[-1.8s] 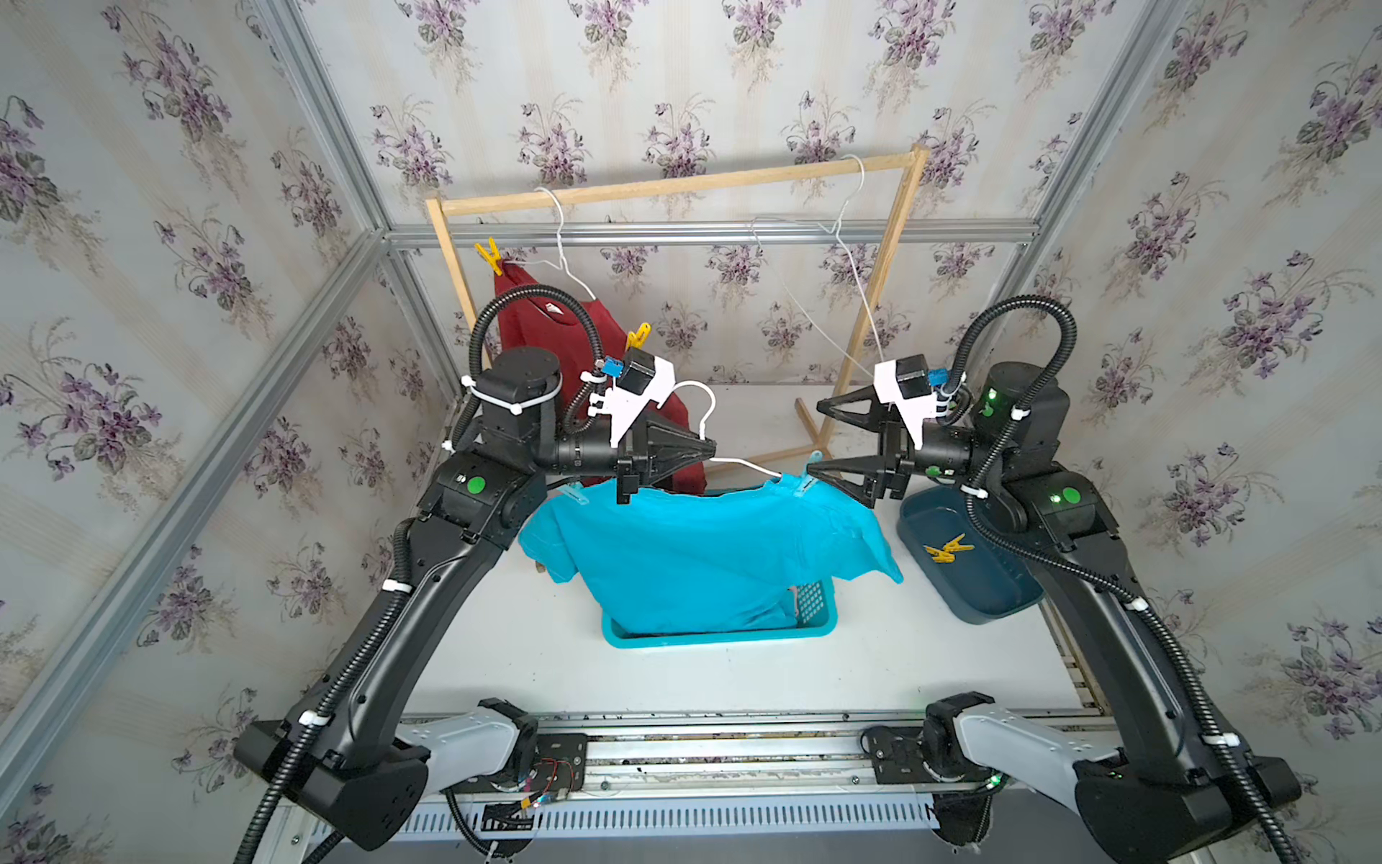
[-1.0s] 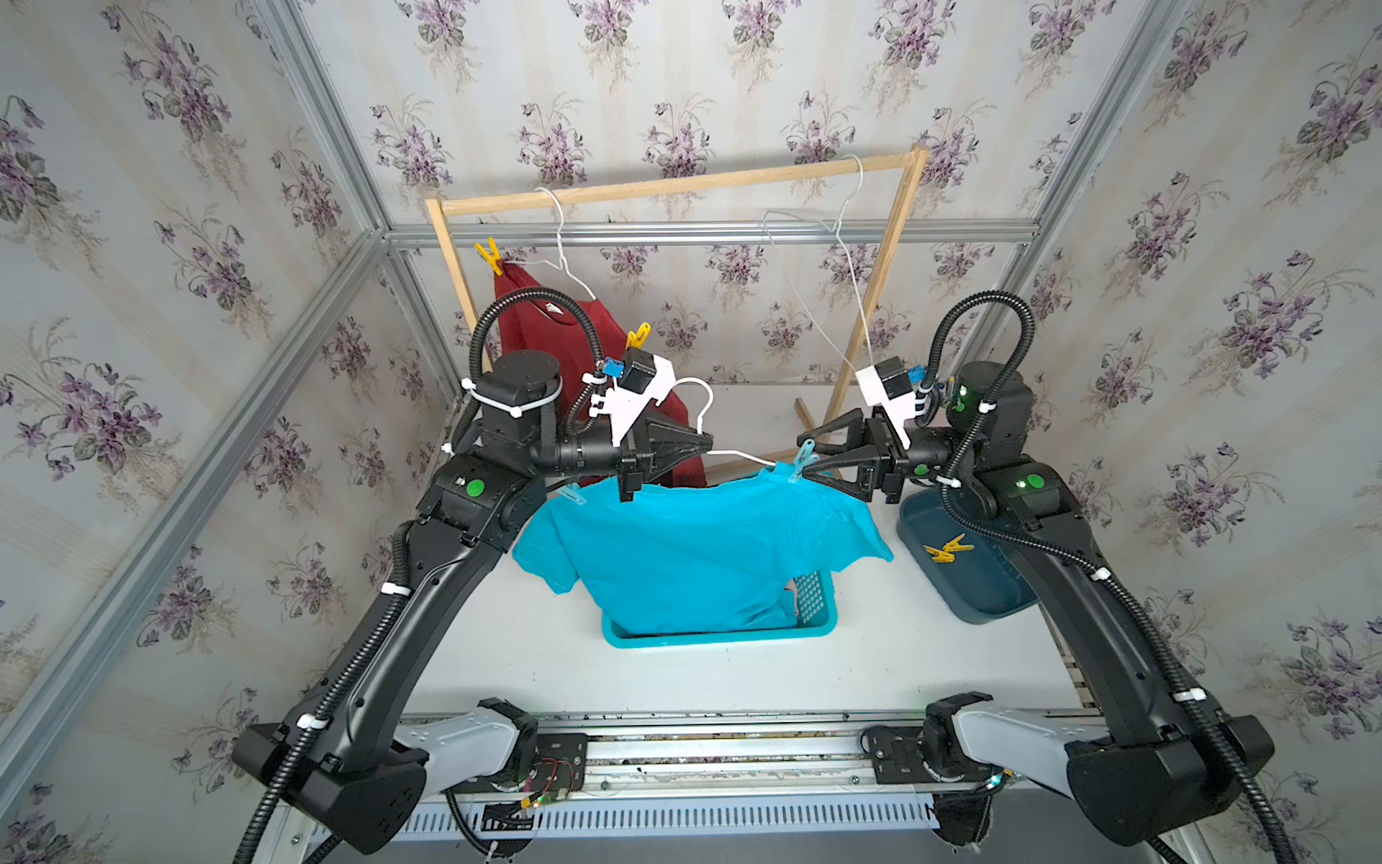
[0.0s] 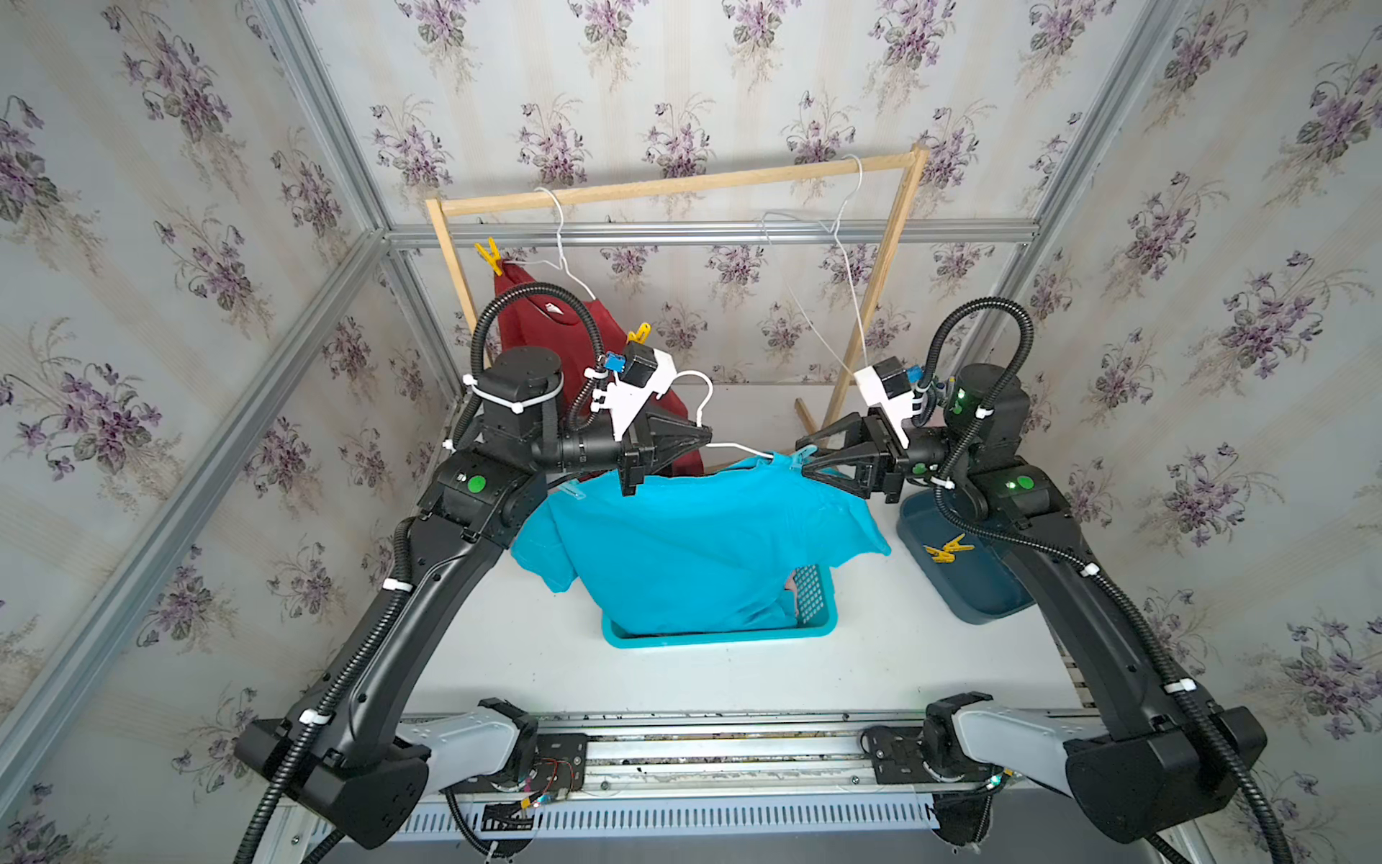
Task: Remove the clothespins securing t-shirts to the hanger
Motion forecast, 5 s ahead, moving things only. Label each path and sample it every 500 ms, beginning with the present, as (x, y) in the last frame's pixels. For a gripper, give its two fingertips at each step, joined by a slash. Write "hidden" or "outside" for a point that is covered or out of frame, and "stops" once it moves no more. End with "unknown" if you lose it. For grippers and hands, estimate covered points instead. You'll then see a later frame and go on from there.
light blue clothespin: (801, 458) (800, 459) (799, 458) (802, 449) (804, 439) (806, 441) (816, 439) (856, 446) (928, 507) (946, 528) (935, 525)
robot's right gripper: (803, 467)/(797, 447) (800, 464)/(795, 450) (799, 462)/(797, 456) (801, 446)/(800, 439) (803, 433)/(803, 427) (809, 440)/(809, 434) (809, 436)/(810, 430) (875, 440)/(881, 439) (956, 522)/(960, 527) (960, 507)/(985, 532) (903, 448)/(931, 457)

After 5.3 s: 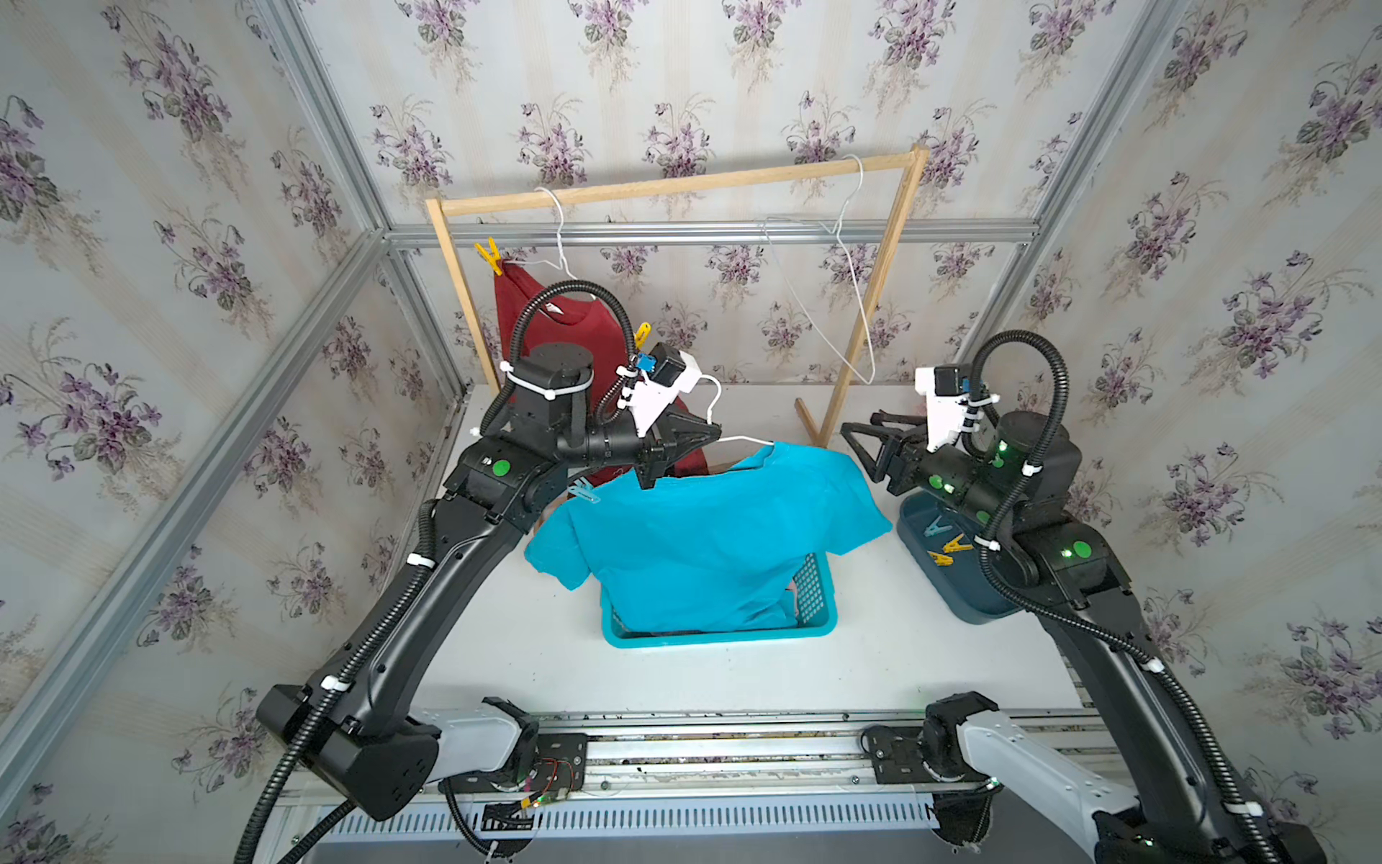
turquoise t-shirt: (710, 538) (709, 548) (712, 552) (726, 544) (745, 534) stops
white wire hanger: (704, 460) (711, 469) (720, 472) (734, 467) (756, 461) (769, 464) stops
light blue clothespin: (583, 488) (589, 494) hidden hidden (634, 448) (640, 454) (636, 458) stops
robot's left gripper: (717, 429)/(718, 432) (727, 443)/(728, 445) (734, 444)/(735, 446) (701, 423)/(716, 456) (611, 435)/(632, 471) (614, 434)/(630, 476) (630, 437)/(637, 481) (637, 445)/(641, 477) (637, 447)/(641, 476) (639, 447)/(641, 475) (640, 458)/(640, 467)
robot's right gripper: (846, 426)/(871, 417) (743, 461)/(761, 422) (732, 459)/(733, 455) (735, 449)/(736, 447) (769, 436)/(769, 434) (783, 449)/(783, 447) stops

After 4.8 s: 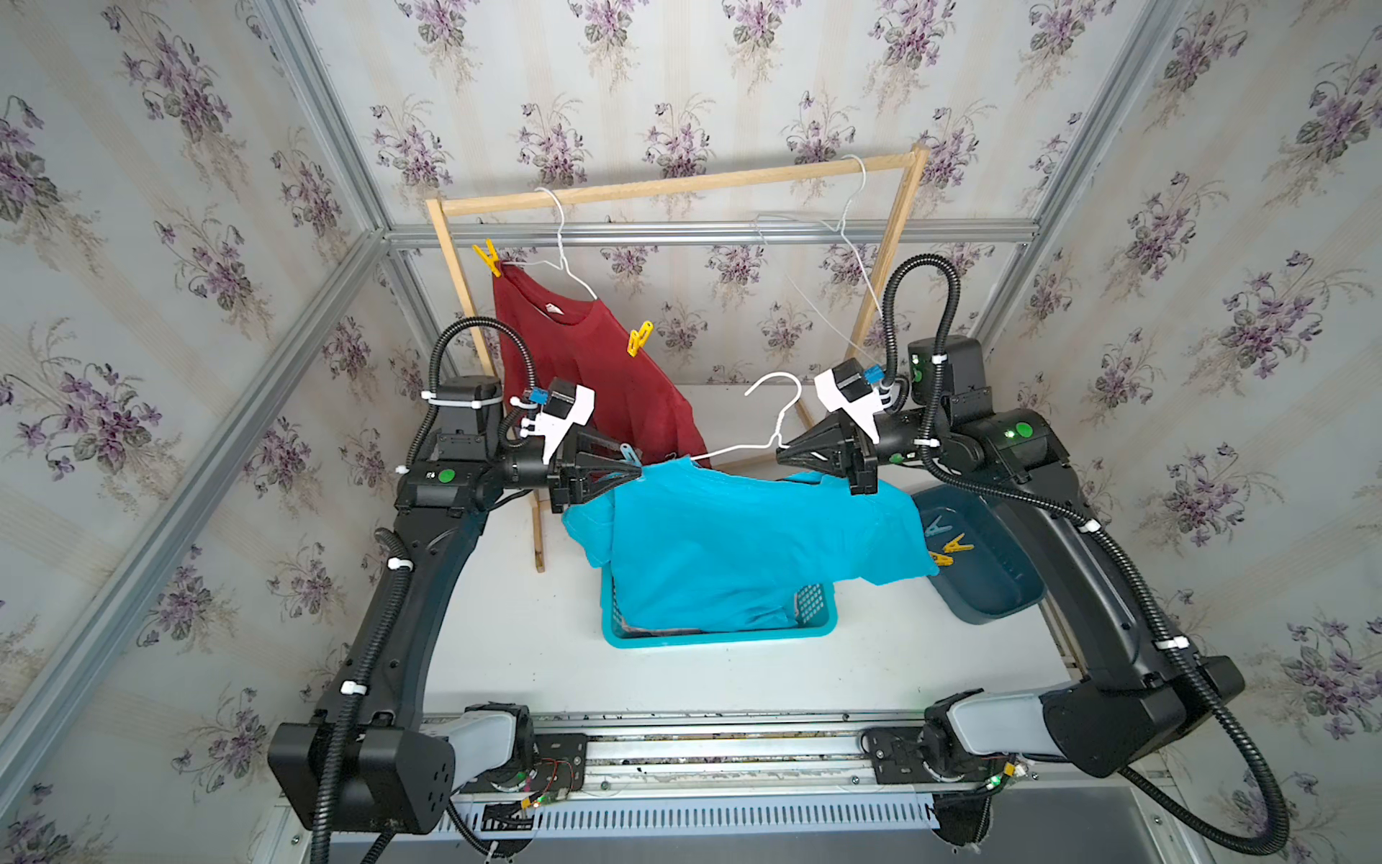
turquoise t-shirt: (741, 538) (741, 538) (743, 538) (730, 560) stops
white wire hanger: (767, 469) (767, 469) (758, 470) (727, 510) (723, 524) stops
light blue clothespin: (633, 462) (633, 464) (626, 454) (626, 457) (642, 468) (656, 471) (656, 469) (658, 467) (657, 464) (704, 460) (843, 474)
robot's left gripper: (640, 454)/(641, 471) (640, 457)/(640, 466) (633, 446)/(635, 456) (631, 448)/(633, 458) (647, 459)/(649, 469) (665, 461)/(667, 470) (666, 461)/(667, 470) (668, 462)/(669, 472) (668, 461)/(669, 472) (660, 438)/(671, 498) (656, 435)/(675, 491)
robot's right gripper: (779, 455)/(779, 454) (779, 455)/(778, 453) (773, 455)/(773, 454) (725, 499)/(725, 497) (726, 502)/(745, 466) (698, 516)/(702, 459) (666, 500)/(664, 467) (659, 486)/(661, 466) (656, 484)/(657, 480) (679, 475)/(679, 470) (862, 488)/(866, 488)

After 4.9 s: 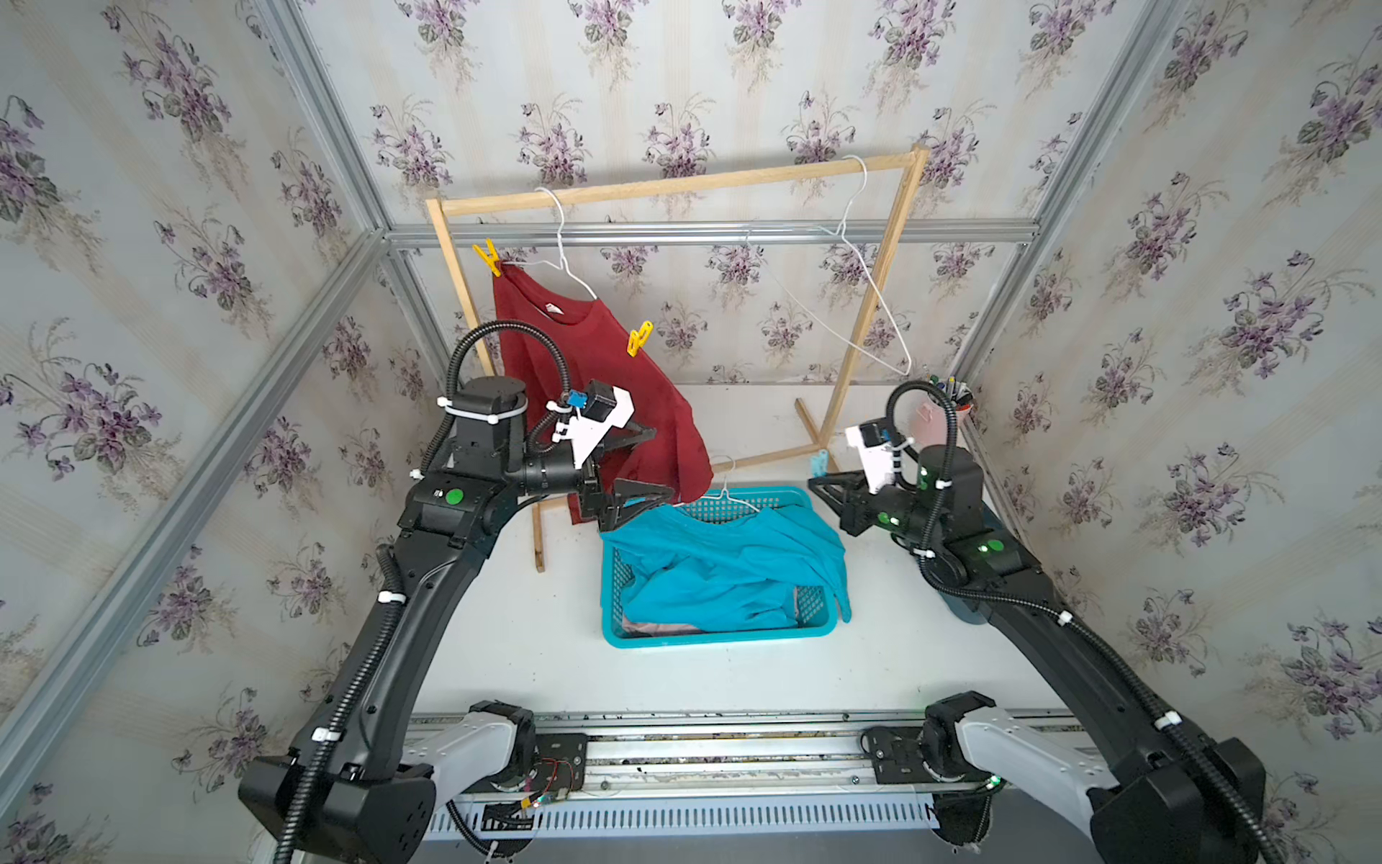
white wire hanger: (723, 525) (723, 525) (723, 525) (723, 525) (723, 525) (723, 525) (723, 523) (731, 515) (746, 506) stops
light blue clothespin: (818, 467) (939, 505) (944, 518) hidden hidden hidden hidden hidden hidden hidden hidden
robot's left gripper: (654, 434)/(672, 491) (678, 467)/(696, 519) (685, 478)/(707, 516) (693, 489)/(720, 522) (694, 502)/(721, 526) (695, 507)/(723, 530) (694, 505)/(723, 528) (684, 491)/(724, 524) (683, 465)/(723, 500) (730, 455)/(753, 483) (762, 464)/(769, 477)
robot's right gripper: (814, 481)/(818, 479) (933, 518)/(937, 521) (943, 508)/(967, 529) (829, 495)/(850, 499) (754, 495)/(774, 486) (744, 510)/(759, 501) (736, 517)/(744, 510) (748, 501)/(749, 500) (773, 499)/(774, 497) (775, 495)/(776, 494) (767, 489)/(768, 487)

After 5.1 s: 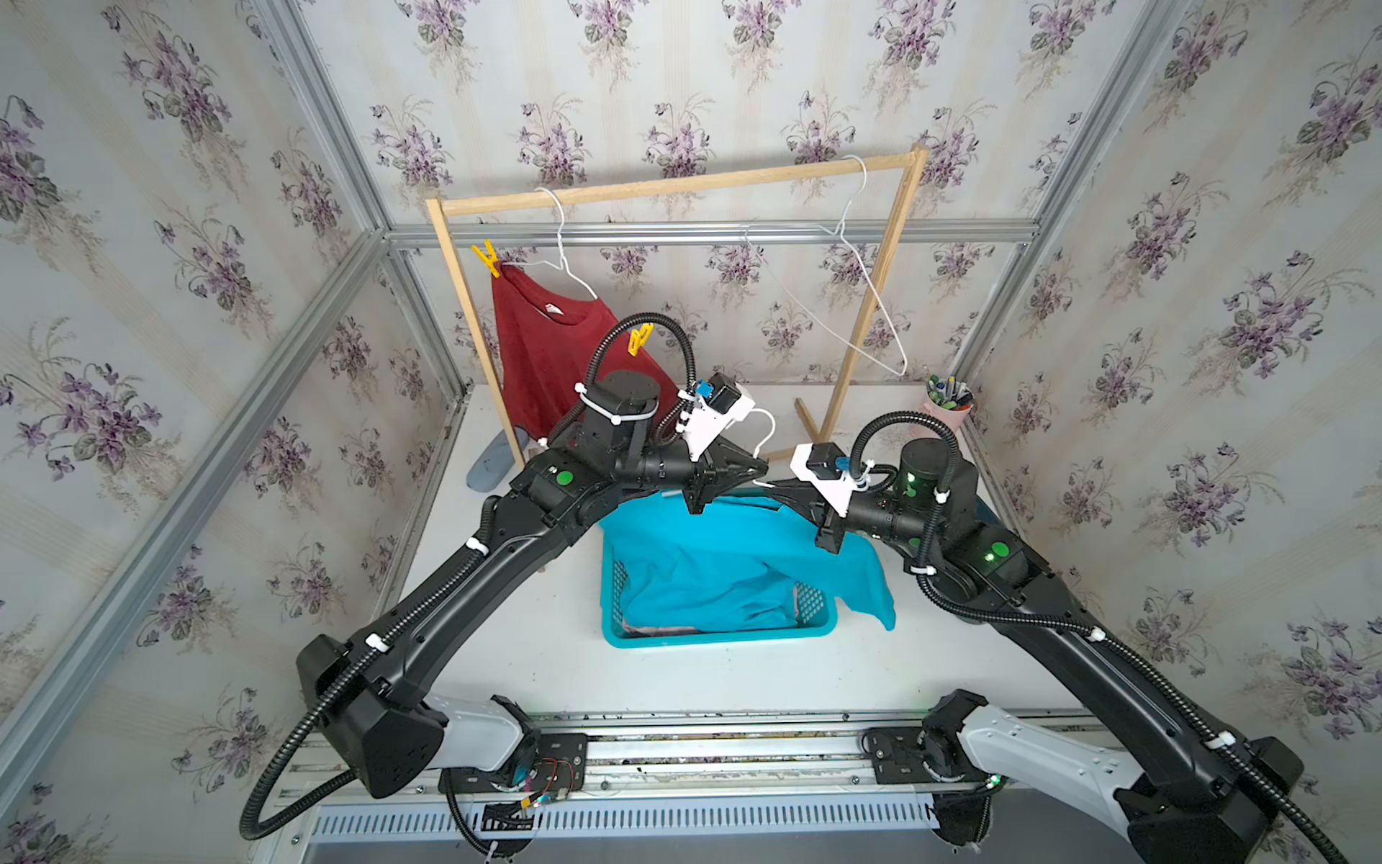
turquoise t-shirt: (739, 562) (703, 556) (667, 550) (651, 536) (662, 516) (663, 517) (655, 529) (651, 535) (656, 531) (672, 528) (689, 532)
white wire hanger: (747, 499) (703, 489) (659, 479) (631, 464) (634, 441) (643, 435) (642, 453) (638, 461) (632, 457) (658, 445) (703, 436)
robot's left gripper: (766, 469)/(767, 470) (720, 455)/(722, 458) (646, 434)/(648, 436) (637, 424)/(638, 427) (640, 393)/(642, 396) (652, 381)/(654, 384) (660, 427)/(661, 429) (658, 427)/(659, 429) (637, 418)/(638, 420) (644, 400)/(646, 402) (709, 396)/(710, 398)
robot's right gripper: (767, 488)/(767, 487) (763, 486)/(788, 436) (762, 487)/(785, 445) (786, 471)/(786, 470) (845, 444)/(846, 443) (835, 466)/(836, 465) (806, 494)/(828, 460) (774, 493)/(775, 490) (813, 467)/(814, 466) (765, 503)/(766, 502) (779, 496)/(780, 494)

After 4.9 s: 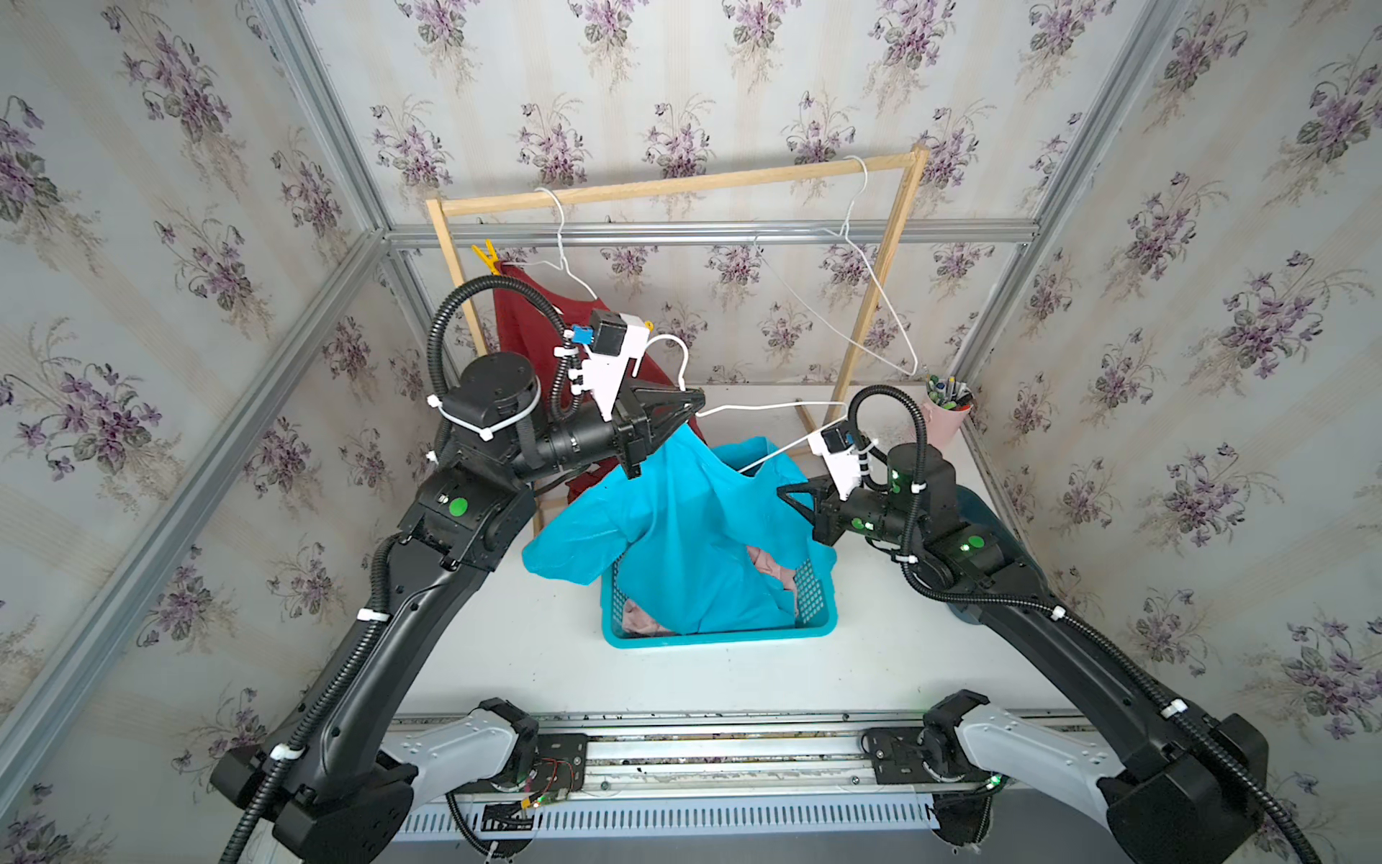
turquoise t-shirt: (689, 529) (690, 551) (689, 575) (682, 592) (681, 592) (680, 592) (683, 590) (697, 580) stops
white wire hanger: (702, 436) (708, 430) (701, 425) (667, 415) (650, 441) (635, 461) (626, 462) (625, 461) (637, 464) (662, 485) (685, 512)
robot's left gripper: (702, 397)/(704, 399) (715, 384)/(716, 386) (714, 380)/(716, 381) (667, 361)/(669, 363) (684, 412)/(686, 413) (651, 411)/(654, 412) (638, 413)/(641, 414) (637, 407)/(639, 408) (651, 413)/(653, 414) (685, 436)/(686, 438) (693, 468)/(693, 471)
robot's right gripper: (779, 490)/(780, 489) (789, 506)/(792, 504) (796, 492)/(797, 492) (717, 561)/(735, 530) (721, 544)/(745, 504) (615, 646)/(630, 586) (585, 614)/(589, 603) (705, 529)/(707, 528) (724, 576)/(745, 553) (748, 493)/(780, 442) (730, 510)/(734, 497)

